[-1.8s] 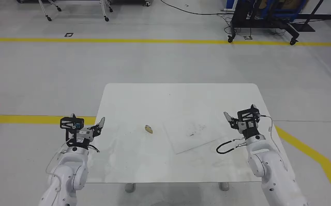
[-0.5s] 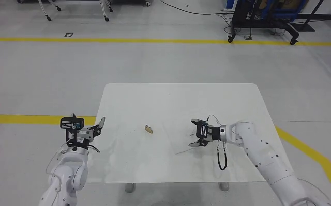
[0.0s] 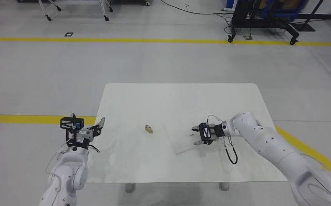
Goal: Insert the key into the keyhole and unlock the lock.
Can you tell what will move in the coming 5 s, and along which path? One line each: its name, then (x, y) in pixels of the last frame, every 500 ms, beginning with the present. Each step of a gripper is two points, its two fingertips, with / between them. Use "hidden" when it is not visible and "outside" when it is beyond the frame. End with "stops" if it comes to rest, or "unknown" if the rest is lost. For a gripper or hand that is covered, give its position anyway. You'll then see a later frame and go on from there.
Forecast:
small silver key: (192, 134) (192, 134) (191, 134) (191, 132) (191, 127) (189, 120) (185, 116) (183, 112) (178, 103) (177, 96) (177, 90)
robot's left gripper: (74, 115)/(107, 119) (74, 115)/(107, 119) (74, 115)/(107, 119) (74, 115)/(107, 119) (74, 115)/(107, 119) (74, 115)/(107, 119) (74, 115)/(107, 119) (74, 115)/(107, 119) (104, 114)/(131, 123) (120, 114)/(140, 123) (149, 113)/(140, 104)
robot's right gripper: (195, 146)/(193, 128) (193, 142)/(191, 128) (191, 141)/(189, 132) (190, 137)/(190, 136) (190, 126)/(190, 126) (190, 123)/(190, 123) (184, 114)/(184, 114) (184, 115)/(184, 114) (177, 98)/(177, 98) (178, 95)/(178, 95) (179, 81)/(179, 81)

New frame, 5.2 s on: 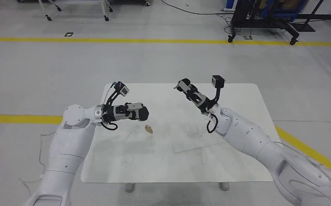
small silver key: (176, 87) (162, 98) (155, 102) (152, 103) (152, 104) (152, 105) (152, 108) (153, 112) (153, 115) stops
robot's left gripper: (149, 113)/(140, 104) (148, 111)/(149, 112) (148, 107)/(150, 105) (151, 107)/(153, 106) (151, 106)/(152, 104) (151, 105)/(151, 105) (147, 102)/(147, 102) (151, 114)/(151, 114) (152, 117)/(152, 117) stops
robot's right gripper: (179, 82)/(179, 82) (163, 93)/(163, 93) (155, 97)/(155, 97) (152, 97)/(152, 97) (151, 98)/(151, 98) (151, 99)/(151, 99) (157, 97)/(151, 102) (156, 109)/(158, 107) (155, 111)/(156, 112) (155, 114)/(156, 114) (157, 114)/(157, 114)

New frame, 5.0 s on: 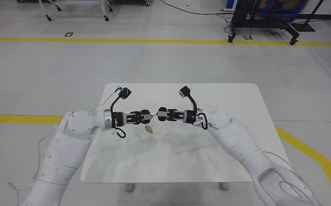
small silver key: (155, 115) (178, 98) stops
robot's left gripper: (152, 116)/(153, 116) (137, 109)/(152, 112) (122, 96)/(144, 113) (120, 94)/(142, 114) (146, 105)/(144, 133) (152, 115)/(146, 134) (151, 127)/(150, 127) (150, 129)/(149, 130) (152, 130)/(152, 130) (151, 128)/(151, 129) (151, 125)/(151, 131)
robot's right gripper: (157, 114)/(157, 114) (180, 98)/(180, 98) stops

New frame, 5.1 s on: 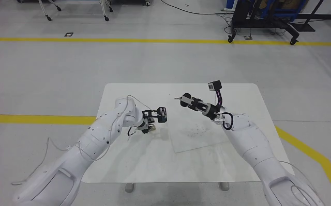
small silver key: (178, 98) (178, 98) (178, 98) (179, 97) (183, 93) (186, 90) (187, 87) (190, 77) (181, 80) (183, 83) (182, 86)
brass padlock: (152, 128) (154, 127) (156, 126) (158, 121) (160, 110) (161, 101) (161, 99) (159, 93) (163, 103) (165, 108) (166, 108)
robot's left gripper: (151, 124)/(152, 132) (152, 128)/(152, 128) (152, 123)/(152, 123) (164, 115)/(164, 115) (166, 116)/(166, 116) (165, 95)/(165, 95) (163, 88)/(163, 87) (160, 87)/(160, 87) (165, 101)/(165, 101) (167, 107)/(167, 107) (169, 108)/(169, 107)
robot's right gripper: (180, 98)/(180, 98) (180, 98)/(180, 98) (180, 98)/(180, 98) (180, 98)/(180, 98) (180, 97)/(180, 97) (188, 90)/(188, 90) (188, 90)/(188, 90) (194, 78)/(194, 78) (184, 80)/(184, 80) (187, 82)/(187, 82) (181, 86)/(181, 86)

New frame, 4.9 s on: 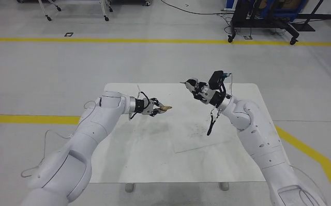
small silver key: (183, 82) (176, 101) (175, 105) (174, 108) (173, 112) stops
robot's right gripper: (185, 83)/(185, 83) (178, 101)/(178, 101) (174, 109)/(174, 108) (175, 112)/(175, 112) stops

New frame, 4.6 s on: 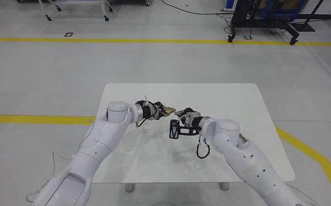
small silver key: (174, 112) (174, 113) (173, 114) (173, 114) (173, 113) (173, 111) (173, 108) (171, 107) (168, 107) (168, 108) (170, 110)
brass padlock: (169, 110) (169, 110) (169, 111) (169, 111) (170, 111) (169, 109) (168, 106) (166, 104) (163, 103) (164, 104) (165, 106)
robot's left gripper: (171, 109)/(171, 108) (171, 109)/(171, 109) (171, 109)/(171, 109) (171, 109)/(171, 109) (171, 109)/(171, 109) (171, 109)/(171, 109) (169, 101)/(169, 100) (169, 102)/(169, 101) (160, 96)/(160, 96) (165, 99)/(165, 99) (166, 101)/(166, 100)
robot's right gripper: (177, 112)/(177, 112) (176, 113)/(176, 113) (176, 113)/(176, 113) (176, 113)/(176, 113) (175, 112)/(175, 112) (175, 123)/(175, 103) (173, 128)/(178, 98) (177, 132)/(186, 101) (173, 136)/(184, 105) (167, 121)/(172, 107) (169, 116)/(171, 109)

